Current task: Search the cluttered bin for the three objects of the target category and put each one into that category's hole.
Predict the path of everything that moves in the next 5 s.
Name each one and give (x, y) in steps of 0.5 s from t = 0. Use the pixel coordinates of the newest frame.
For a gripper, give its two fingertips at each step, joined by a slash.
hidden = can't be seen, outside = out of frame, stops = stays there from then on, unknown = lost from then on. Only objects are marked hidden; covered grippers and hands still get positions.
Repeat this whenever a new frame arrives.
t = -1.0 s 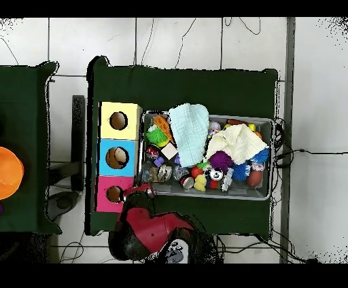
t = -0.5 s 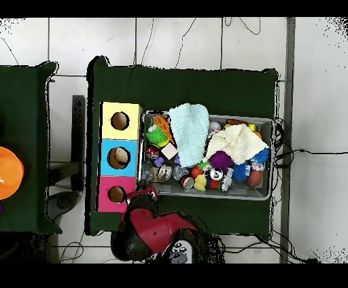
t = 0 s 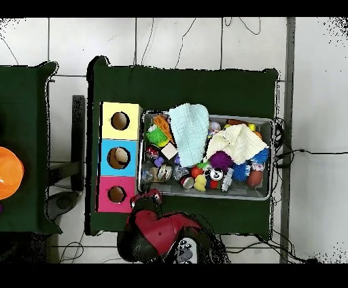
blue-violet round object: hidden hidden hidden hidden hidden hidden (0, 193) (1, 181) (0, 172) hidden hidden
gripper: (148, 184)/(148, 184) (154, 186)/(154, 186) (151, 188)/(156, 186) (147, 188)/(157, 184) (145, 186)/(154, 182) (147, 181)/(156, 176) (149, 179)/(157, 175) (149, 178)/(158, 174) (147, 170)/(156, 166) (142, 167)/(151, 162) (143, 166)/(152, 162)

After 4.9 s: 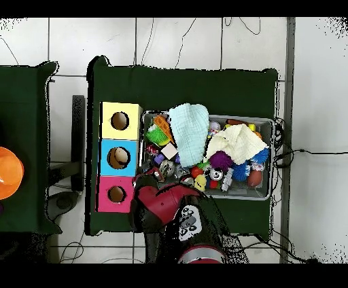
gripper: (143, 167)/(152, 162) (143, 166)/(152, 161) (143, 166)/(152, 161) (143, 166)/(151, 161) (143, 165)/(151, 160) (143, 165)/(152, 160) (145, 163)/(154, 158) (154, 155)/(163, 151) (148, 158)/(157, 153) stops

